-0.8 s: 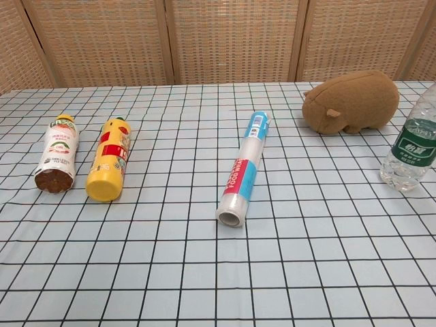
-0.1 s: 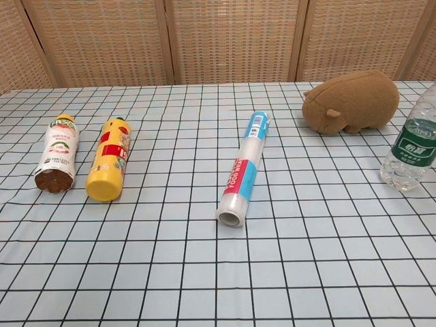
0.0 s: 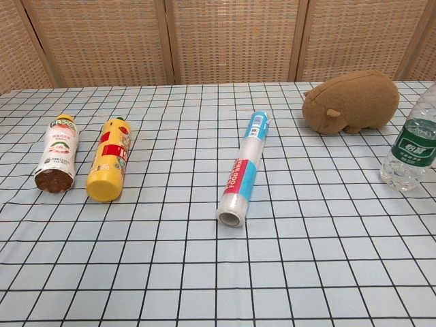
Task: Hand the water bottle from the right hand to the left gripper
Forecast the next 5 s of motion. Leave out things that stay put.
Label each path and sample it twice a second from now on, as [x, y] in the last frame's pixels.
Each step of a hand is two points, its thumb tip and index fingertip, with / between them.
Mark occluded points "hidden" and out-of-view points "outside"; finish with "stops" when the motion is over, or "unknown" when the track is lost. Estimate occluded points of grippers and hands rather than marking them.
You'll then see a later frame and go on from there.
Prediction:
clear water bottle with green label: [418, 136] [418, 136] [417, 136] [416, 129] [376, 96] [311, 69] [266, 73] [250, 74] [247, 74] [250, 74] [245, 74]
left robot hand: outside outside outside outside outside [58, 121]/[82, 34] [166, 115]/[175, 45] [237, 110]/[235, 49] [273, 101]/[263, 50] [280, 97]/[267, 57] [277, 94]/[262, 58]
right robot hand: outside [435, 57]/[409, 58] [433, 81]/[413, 81] [429, 93]/[415, 89] [390, 62]/[370, 51] [324, 39]/[298, 19] [271, 44]/[247, 23] [254, 43]/[230, 21] [246, 38]/[224, 18] [244, 33]/[220, 14] [265, 17]/[239, 6]

